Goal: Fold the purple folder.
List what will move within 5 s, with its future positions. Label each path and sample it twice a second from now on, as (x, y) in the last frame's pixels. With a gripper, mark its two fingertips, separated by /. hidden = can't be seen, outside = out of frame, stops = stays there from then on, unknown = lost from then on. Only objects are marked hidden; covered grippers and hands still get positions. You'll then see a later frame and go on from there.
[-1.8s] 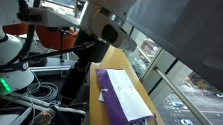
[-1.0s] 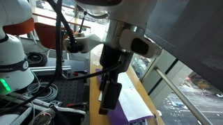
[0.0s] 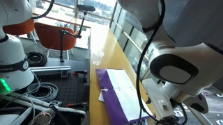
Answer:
purple folder: (120, 94) (120, 94) (120, 94) (120, 94) (120, 94) (119, 94) (119, 91) (119, 96) (124, 105) (131, 109) (136, 110)
gripper: (157, 124)/(148, 105) (153, 124)/(146, 107) outside/(144, 108) (146, 123)/(142, 107) (144, 124)/(140, 107) (142, 119)/(140, 107) (140, 114)/(139, 110) (143, 115)/(143, 115) outside (172, 122)/(172, 122) (184, 122)/(184, 122)

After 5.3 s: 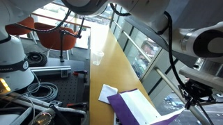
purple folder: (139, 112) (132, 110) (126, 108) (120, 106) (125, 104) (126, 103) (124, 103) (122, 104) stops
gripper: (187, 108)/(187, 108) (170, 90)/(169, 90) (144, 83)/(144, 83) (138, 86)/(138, 86) (144, 82)/(143, 82) (144, 81)/(142, 79) (149, 76)/(141, 70) (150, 82)/(142, 70) (143, 83)/(136, 70) (139, 80)/(134, 68) (137, 80)/(133, 68)

